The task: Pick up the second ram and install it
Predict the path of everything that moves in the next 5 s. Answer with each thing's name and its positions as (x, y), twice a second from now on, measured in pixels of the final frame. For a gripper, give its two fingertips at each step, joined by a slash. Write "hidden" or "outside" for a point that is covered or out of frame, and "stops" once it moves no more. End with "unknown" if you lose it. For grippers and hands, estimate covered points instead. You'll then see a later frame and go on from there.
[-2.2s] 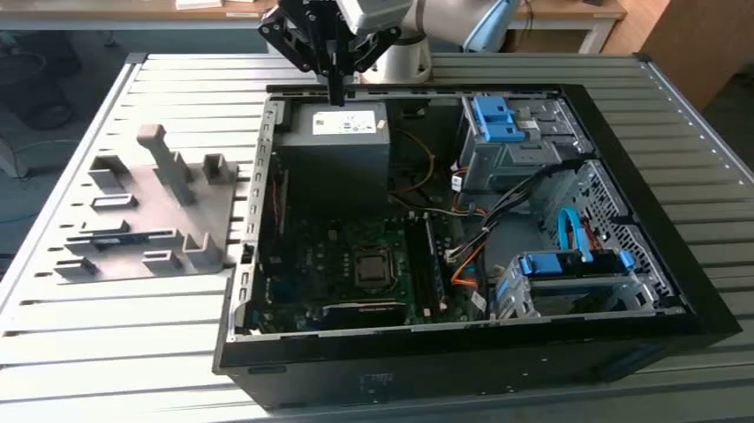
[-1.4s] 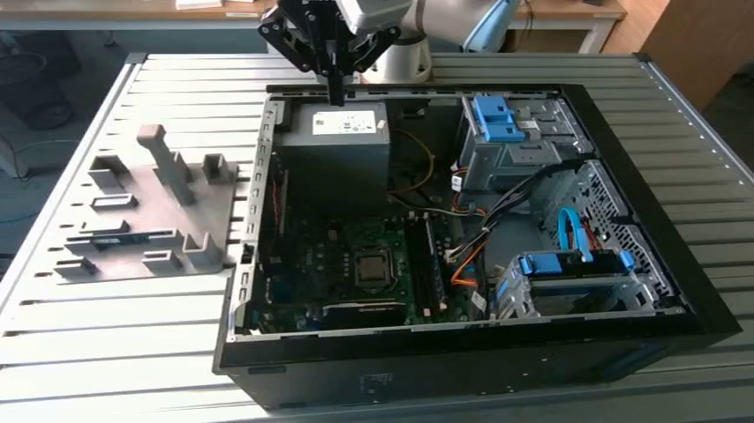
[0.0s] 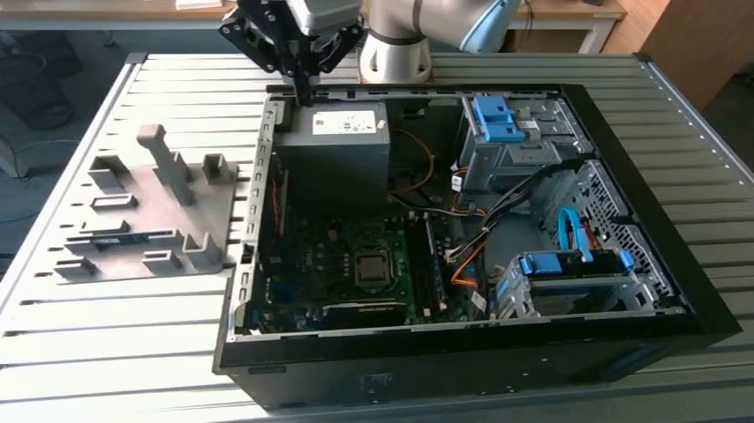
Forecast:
gripper: (309, 105)/(309, 105) (297, 105)/(297, 105) (288, 106)/(288, 106) (279, 106)/(279, 106) (270, 106)/(270, 106) (259, 106)/(259, 106) (248, 106)/(248, 106) (237, 107)/(237, 107) (226, 107)/(226, 107) (214, 107)/(214, 107) (201, 108)/(200, 108)

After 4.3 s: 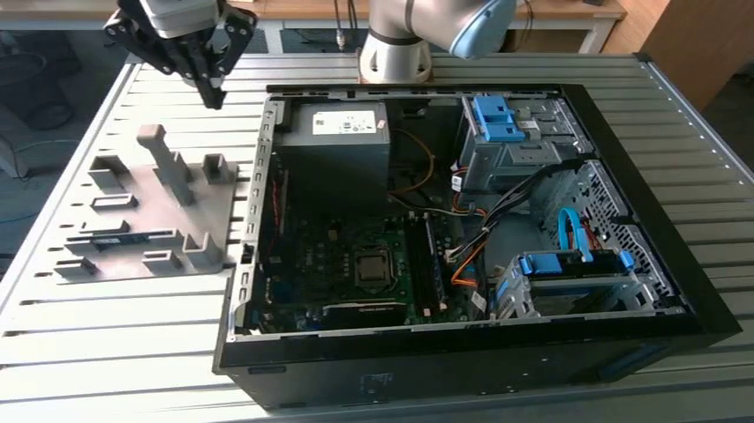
gripper: (219, 107)/(218, 107) (206, 107)/(206, 107) (193, 108)/(193, 108) (181, 108)/(181, 108) (169, 108)/(168, 108) (157, 109)/(157, 109) (147, 109)/(147, 109) (137, 109)/(137, 109) (128, 109)/(128, 109) (121, 110)/(121, 110) (113, 110)/(113, 110)

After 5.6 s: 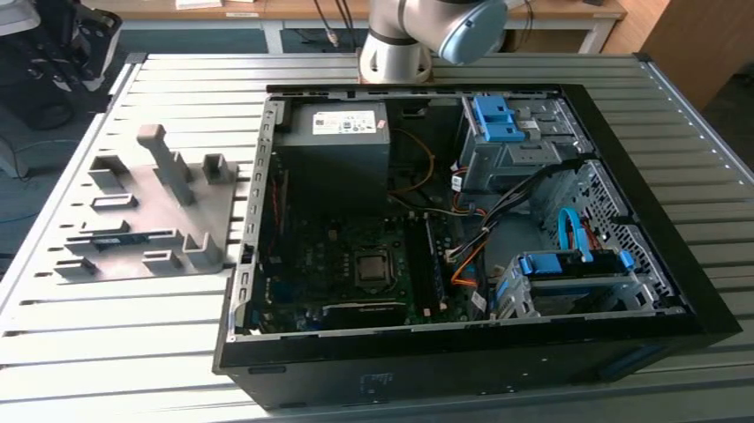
gripper: (104, 110)/(104, 110) (96, 111)/(96, 111) (89, 111)/(89, 111) (83, 114)/(83, 114) (85, 121)/(85, 121) (83, 126)/(82, 126) (83, 130)/(82, 130) (83, 134)/(82, 134) (83, 137)/(83, 137) (83, 140)/(83, 140) (85, 143)/(84, 143)

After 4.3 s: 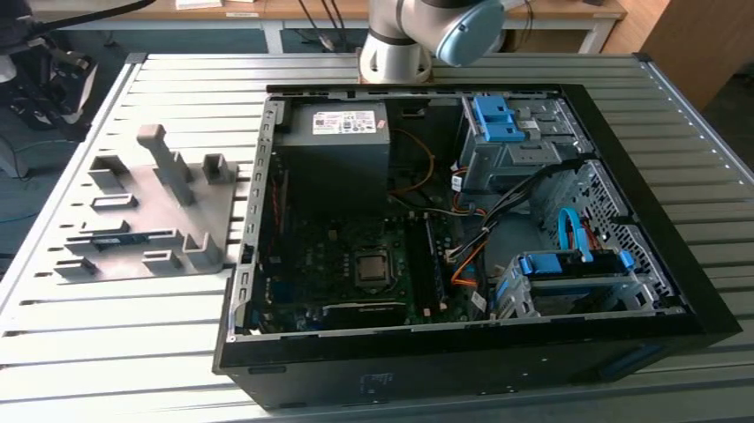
gripper: (83, 139)/(83, 139) (84, 142)/(84, 142) (85, 145)/(85, 145) (86, 148)/(86, 148) (87, 151)/(87, 151) (88, 154)/(88, 154) (88, 156)/(88, 156) (89, 159)/(89, 159) (90, 161)/(90, 161) stops

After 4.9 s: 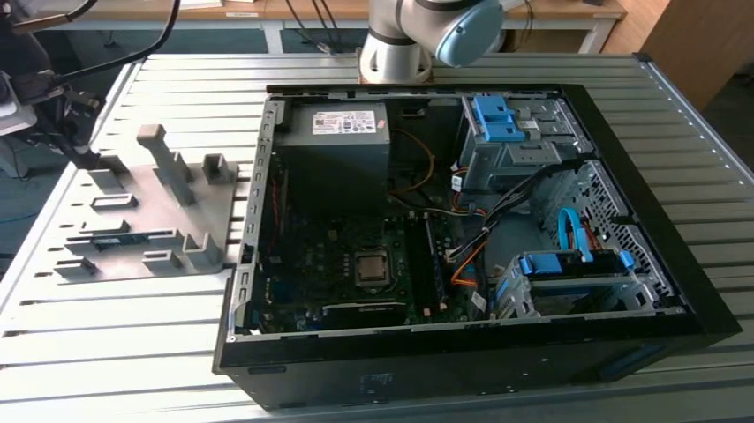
gripper: (92, 166)/(92, 166) (93, 168)/(93, 168) (94, 171)/(94, 171) (96, 176)/(96, 176) (99, 181)/(99, 181) (99, 186)/(99, 186) (100, 191)/(100, 191) (96, 193)/(96, 193) (99, 197)/(98, 197) (101, 202)/(100, 202) (101, 205)/(100, 205)

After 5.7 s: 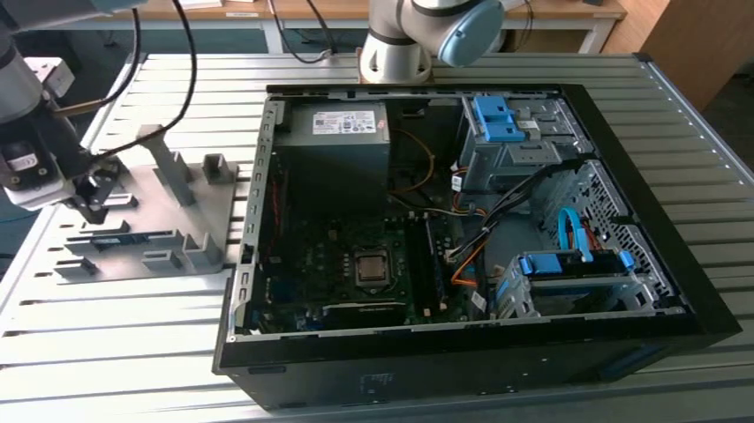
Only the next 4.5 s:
gripper: (101, 220)/(101, 220) (107, 226)/(107, 226) (113, 228)/(113, 228) stops

